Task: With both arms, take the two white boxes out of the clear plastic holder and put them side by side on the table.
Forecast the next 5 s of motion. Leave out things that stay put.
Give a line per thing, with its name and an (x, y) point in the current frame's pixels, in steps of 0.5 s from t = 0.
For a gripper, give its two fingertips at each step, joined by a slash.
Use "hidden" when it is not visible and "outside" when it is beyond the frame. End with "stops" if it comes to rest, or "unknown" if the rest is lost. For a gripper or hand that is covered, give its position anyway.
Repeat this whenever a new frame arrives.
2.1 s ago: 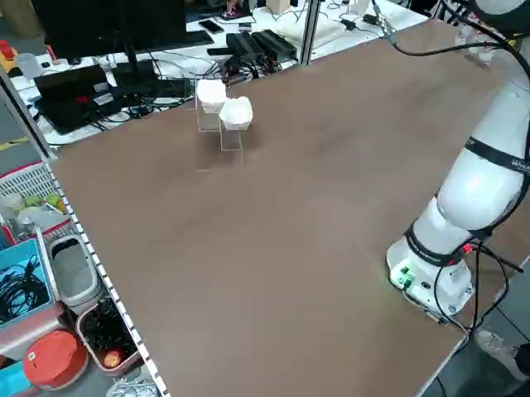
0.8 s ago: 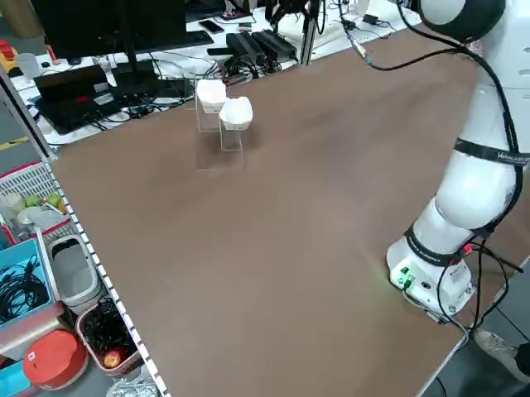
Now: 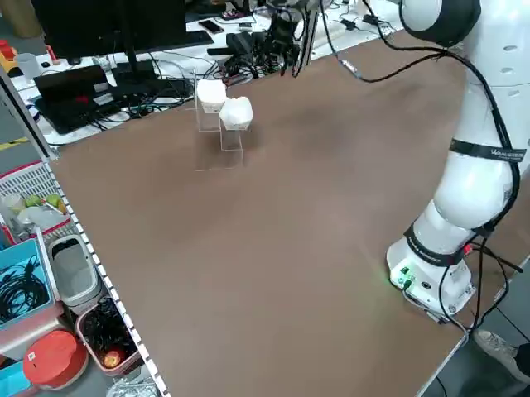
white box: (236, 113) (236, 113) (236, 113) (244, 107) (258, 97) (271, 87) (316, 82) (348, 85) (368, 93) (387, 102) (395, 105)
left gripper: (282, 74)/(296, 76) (265, 91)/(282, 95) (248, 108)/(268, 114) (250, 108)/(268, 114) (266, 96)/(278, 102) (281, 84)/(287, 90) (325, 79)/(329, 83) (356, 81)/(359, 85) (372, 87)/(375, 91) (388, 93)/(390, 98) (376, 85)/(382, 87)

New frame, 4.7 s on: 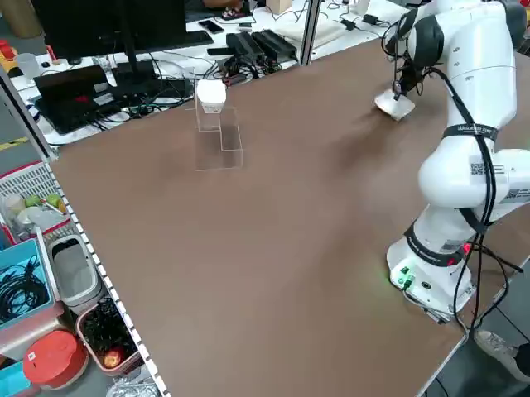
white box: (211, 95) (211, 95) (211, 95) (211, 95) (211, 95) (211, 95) (211, 95) (210, 95) (222, 92) (252, 83) (282, 74)
left gripper: (394, 96)/(397, 100) (364, 78)/(373, 79) (333, 60)/(349, 58) (283, 68)/(300, 68) (234, 76)/(252, 78) (222, 82)/(239, 86) (219, 88)/(235, 93) (217, 94)/(229, 97) (229, 93)/(235, 93) (258, 82)/(263, 84) (287, 72)/(291, 75)

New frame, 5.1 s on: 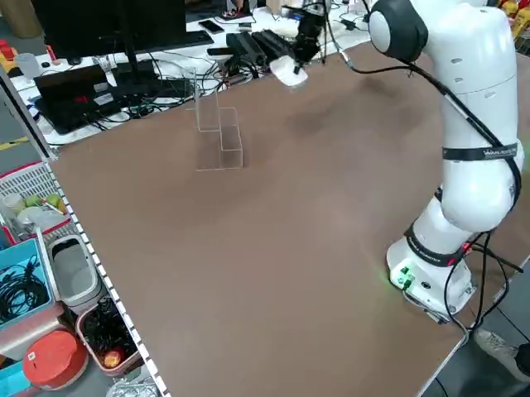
white box: hidden hidden (374, 54) (370, 59) (368, 62) stops
white box: (288, 72) (339, 83) (377, 95) (388, 105) (390, 107) stops
left gripper: (293, 69)/(296, 74) (343, 79)/(346, 83) (380, 90)/(382, 95) (388, 94)/(392, 97) (381, 83)/(389, 85) (374, 72)/(386, 72) (345, 58)/(358, 54) (318, 43)/(333, 36) (302, 29)/(320, 21) (307, 19)/(330, 15) (310, 14)/(334, 13)
right gripper: outside outside (381, 54)/(384, 57) (377, 59)/(380, 61) (375, 61)/(378, 64) (372, 62)/(376, 66) (371, 63)/(375, 68) (370, 60)/(377, 68) (371, 54)/(382, 68) (373, 52)/(387, 65) (375, 57)/(393, 66)

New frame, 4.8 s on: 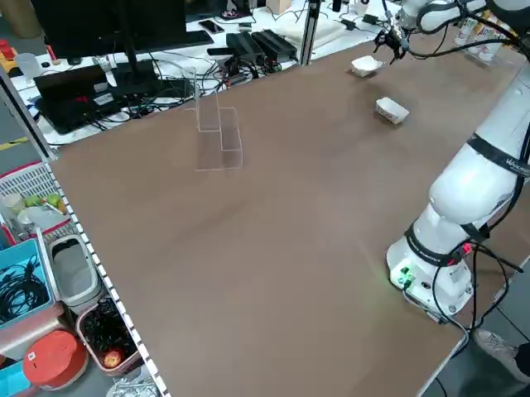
white box: (392, 110) (392, 110) (392, 110) (392, 110) (392, 110) (392, 110) (392, 109) (393, 103) (394, 97) (397, 84) (408, 47)
left gripper: (311, 13)/(335, 12) (309, 15)/(333, 14) (308, 18)/(331, 17) (305, 20)/(328, 18) (301, 21)/(325, 17) (297, 22)/(322, 15) (291, 19)/(317, 12) outside outside outside outside
right gripper: (373, 51)/(391, 64) (378, 65)/(395, 68) (381, 81)/(397, 79) (383, 95)/(396, 92) (387, 100)/(400, 98) (390, 106)/(402, 104) (390, 110)/(402, 106) (393, 103)/(402, 101) (396, 97)/(402, 95) (401, 84)/(405, 83) (417, 44)/(421, 45)

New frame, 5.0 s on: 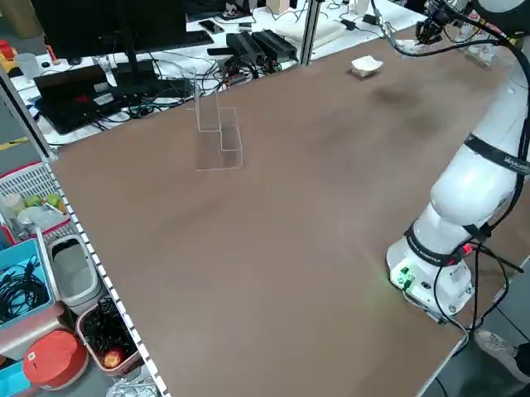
white box: (408, 47) (404, 46) (400, 45) (396, 45) (392, 49) (388, 53) (386, 56) stops
right gripper: (417, 44)/(421, 45) (411, 45)/(415, 46) (405, 46)/(409, 47) (400, 47)/(403, 49) (396, 50)/(399, 52) (392, 53)/(395, 56) (390, 57)/(393, 60) (389, 57)/(393, 62) (388, 55)/(393, 64) (387, 54)/(393, 66) (389, 47)/(398, 59)

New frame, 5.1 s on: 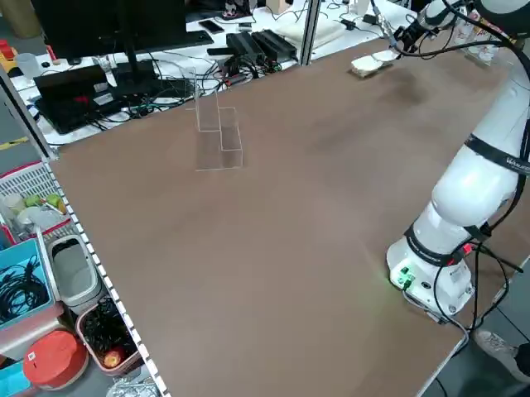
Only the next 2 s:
right gripper: (390, 45)/(398, 58) (402, 30)/(418, 41) outside outside outside

